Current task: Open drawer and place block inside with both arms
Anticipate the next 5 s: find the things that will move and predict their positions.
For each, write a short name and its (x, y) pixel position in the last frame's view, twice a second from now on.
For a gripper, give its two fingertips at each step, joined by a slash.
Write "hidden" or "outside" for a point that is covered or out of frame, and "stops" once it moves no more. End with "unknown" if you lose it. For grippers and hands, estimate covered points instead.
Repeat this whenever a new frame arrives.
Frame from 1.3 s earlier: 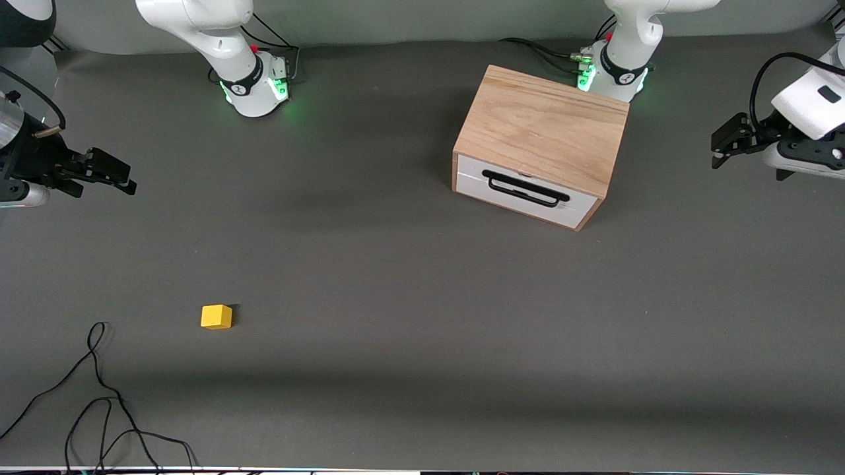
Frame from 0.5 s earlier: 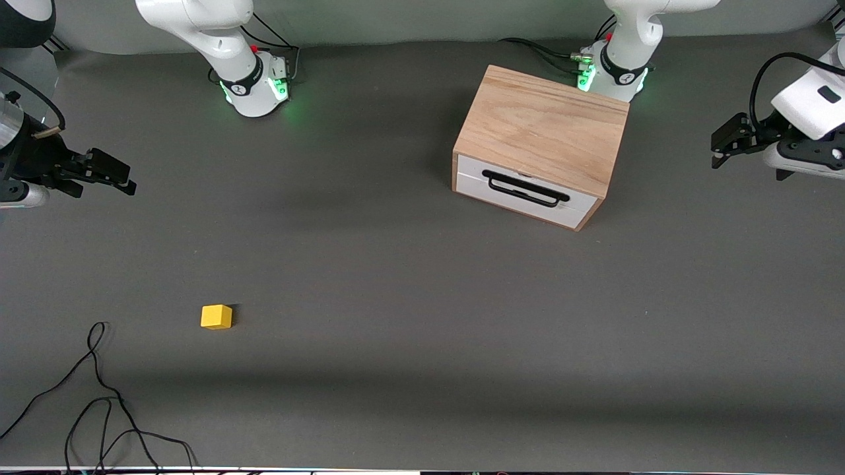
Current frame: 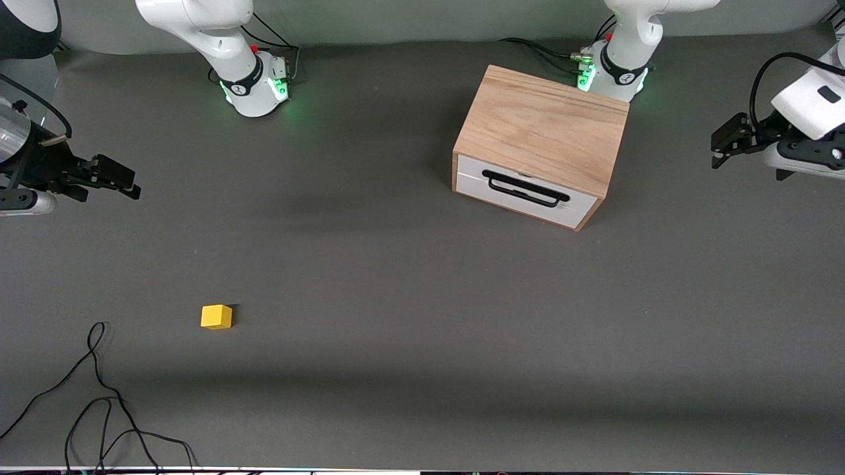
white-fronted wooden drawer with black handle: (529, 179) (529, 179) (529, 179) (529, 179) (529, 179) (529, 179) (529, 179) (529, 179) (527, 184) (525, 190) (523, 197)
robot's left gripper: (717, 164)/(778, 174) (717, 164)/(777, 174) (717, 164)/(777, 174) (676, 169)/(730, 159) (599, 212)/(634, 186) (539, 227)/(561, 193) (526, 229)/(543, 195) (521, 229)/(537, 196) (519, 237)/(535, 204) (515, 260)/(529, 226) (510, 278)/(525, 243)
robot's right gripper: (89, 197)/(137, 194) (89, 199)/(137, 196) (87, 204)/(135, 202) (93, 220)/(140, 219) (92, 223)/(139, 222) (93, 233)/(139, 232) (95, 240)/(142, 240) (95, 240)/(143, 239) (94, 243)/(142, 241) (92, 243)/(140, 242) (95, 250)/(143, 250)

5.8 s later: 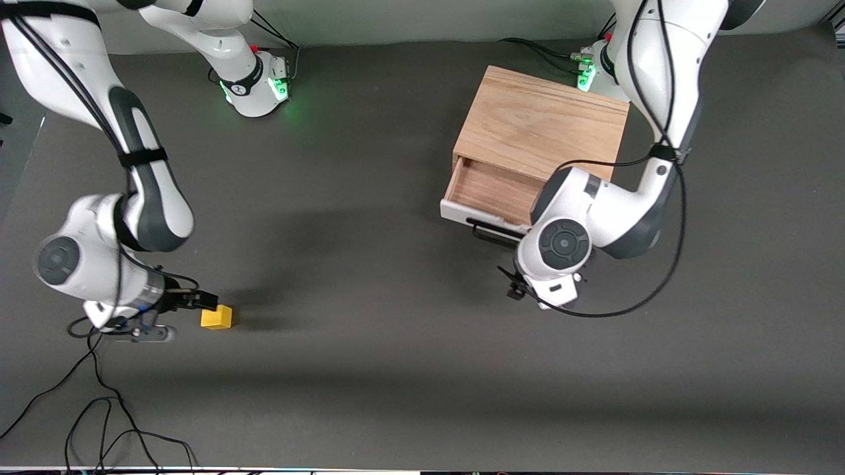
yellow block: (216, 317) (216, 317) (212, 317) (235, 301) (335, 249) (438, 207) (492, 196) (492, 199) hidden hidden (492, 202)
robot's left gripper: (517, 286)/(532, 250) (538, 282)/(556, 244) (568, 240)/(597, 200) (651, 184)/(696, 146) (720, 172)/(786, 163) (741, 181)/(809, 181) (752, 187)/(814, 194) (735, 170)/(797, 176) (735, 172)/(798, 178) (729, 166)/(790, 172) (705, 156)/(764, 166)
robot's right gripper: (178, 307)/(214, 307) (200, 316)/(233, 316) (205, 321)/(225, 321) (207, 306)/(229, 311) (321, 244)/(344, 253) (451, 192)/(476, 195) (479, 194)/(502, 197) (480, 195)/(502, 199) (480, 202)/(502, 206) (476, 202)/(515, 207) (392, 208)/(439, 214)

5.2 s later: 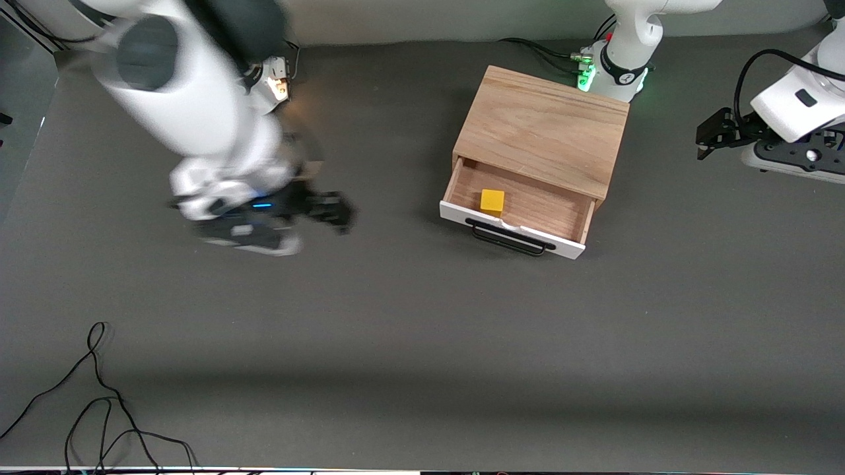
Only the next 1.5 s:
robot's left gripper: (702, 155)/(761, 166) (683, 158)/(738, 171) (689, 171)/(749, 184) (693, 177)/(753, 189)
robot's right gripper: (294, 221)/(344, 229) (130, 234)/(175, 242) (89, 201)/(133, 208) (84, 193)/(130, 196)

